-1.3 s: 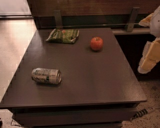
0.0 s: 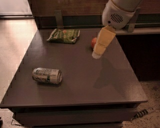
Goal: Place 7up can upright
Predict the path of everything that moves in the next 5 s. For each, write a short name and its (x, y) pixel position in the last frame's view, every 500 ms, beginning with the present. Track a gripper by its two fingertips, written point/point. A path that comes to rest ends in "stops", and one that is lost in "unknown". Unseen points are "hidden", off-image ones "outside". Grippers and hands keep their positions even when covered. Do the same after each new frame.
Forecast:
silver 7up can: (46, 76) (46, 76) (46, 76) (46, 76) (46, 76) (46, 76) (46, 76) (46, 76) (47, 75) (48, 74) (48, 69)
robot gripper with yellow fingers: (96, 57)/(108, 22) (71, 60)/(84, 26) (62, 61)/(76, 27) (50, 66)/(66, 33) (38, 72)/(56, 41) (34, 78)/(52, 47) (36, 83)/(53, 52) (40, 86)/(55, 57) (42, 85)/(54, 62) (44, 81)/(52, 66) (46, 76)/(52, 63)

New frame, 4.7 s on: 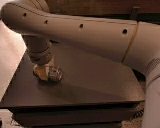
silver 7up can: (48, 73) (48, 66) (49, 59) (52, 53) (50, 52) (46, 54) (41, 56) (38, 60) (38, 65) (42, 67) (42, 68)
robot gripper with yellow fingers: (45, 80)/(51, 67) (46, 74)/(52, 61) (48, 67)/(53, 55) (51, 60)/(56, 48) (49, 60)/(54, 47) (44, 62)/(49, 49) (39, 65)/(44, 50) (34, 67)/(41, 54) (33, 72)/(41, 59) (37, 75)/(45, 63) (37, 75)/(45, 63)

